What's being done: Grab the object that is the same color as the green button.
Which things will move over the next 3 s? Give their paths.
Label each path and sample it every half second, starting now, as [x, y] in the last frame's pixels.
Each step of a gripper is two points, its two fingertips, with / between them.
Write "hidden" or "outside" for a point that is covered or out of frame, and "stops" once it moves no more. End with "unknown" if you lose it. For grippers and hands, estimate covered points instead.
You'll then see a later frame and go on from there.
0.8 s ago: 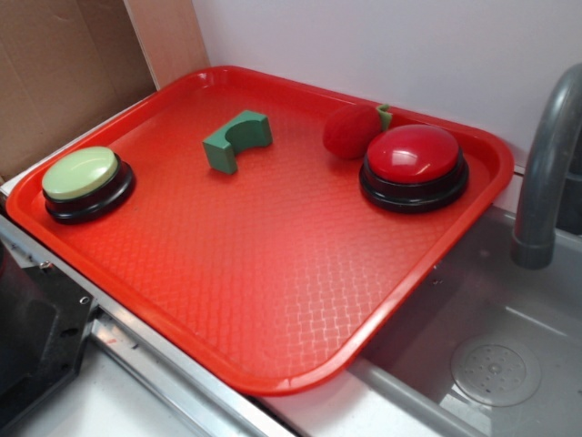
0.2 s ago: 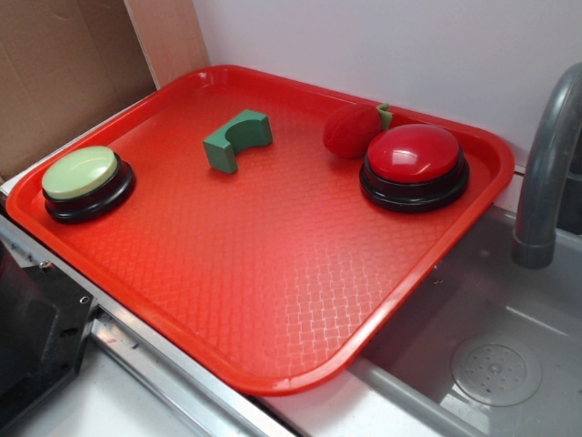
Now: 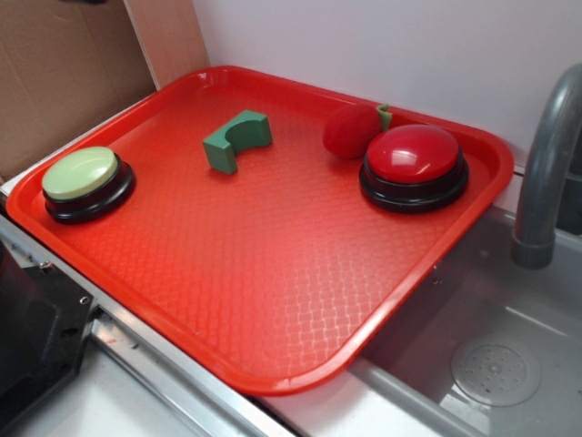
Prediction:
green arch block: [236, 139] [236, 139] [236, 139] [236, 139] [237, 139] [220, 101] [210, 77]
robot's right gripper: outside/[96, 1] [136, 63]/[195, 64] [184, 127]/[240, 124] [208, 155]/[264, 154] [219, 159]/[251, 159] [209, 139]/[237, 142] [175, 73]/[203, 76]

